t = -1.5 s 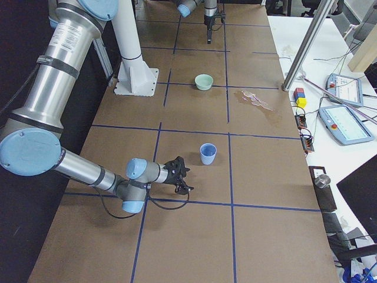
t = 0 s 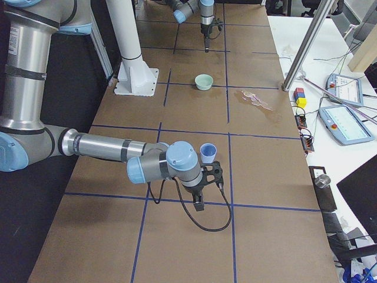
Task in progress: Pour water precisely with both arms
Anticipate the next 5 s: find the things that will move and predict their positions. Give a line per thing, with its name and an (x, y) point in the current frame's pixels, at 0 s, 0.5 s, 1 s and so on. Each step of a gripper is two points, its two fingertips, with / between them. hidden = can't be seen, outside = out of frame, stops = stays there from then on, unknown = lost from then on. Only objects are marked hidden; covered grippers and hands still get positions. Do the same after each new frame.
pale green bowl: (204, 82) (204, 82) (204, 82) (204, 82) (208, 72) (213, 61) (216, 50) (214, 39) (213, 28) (211, 22) (210, 28)
robot's left gripper: (207, 51)/(208, 57) (206, 66)/(208, 72) (203, 76)/(206, 81) (203, 80)/(204, 83) (204, 81)/(204, 81) (211, 69)/(211, 69) (218, 49)/(218, 49) (221, 30)/(221, 30) (214, 20)/(214, 20) (213, 23)/(213, 23) (211, 30)/(211, 30)
robot's right gripper: (198, 184)/(201, 206) (194, 185)/(196, 208) (193, 186)/(194, 209) stops

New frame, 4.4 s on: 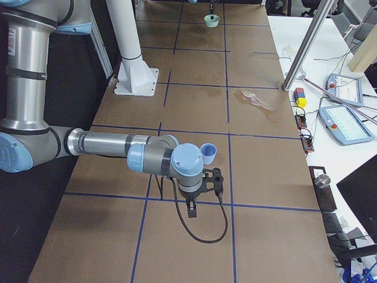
pale green bowl: (211, 21) (210, 26) (209, 32) (208, 35) stops
robot's left gripper: (212, 22)/(212, 22) (212, 27)/(212, 27) (209, 35)/(209, 35) (208, 36)/(208, 36) (209, 32)/(209, 35) (212, 24)/(211, 27) (215, 7)/(213, 12) outside outside outside outside/(205, 0)

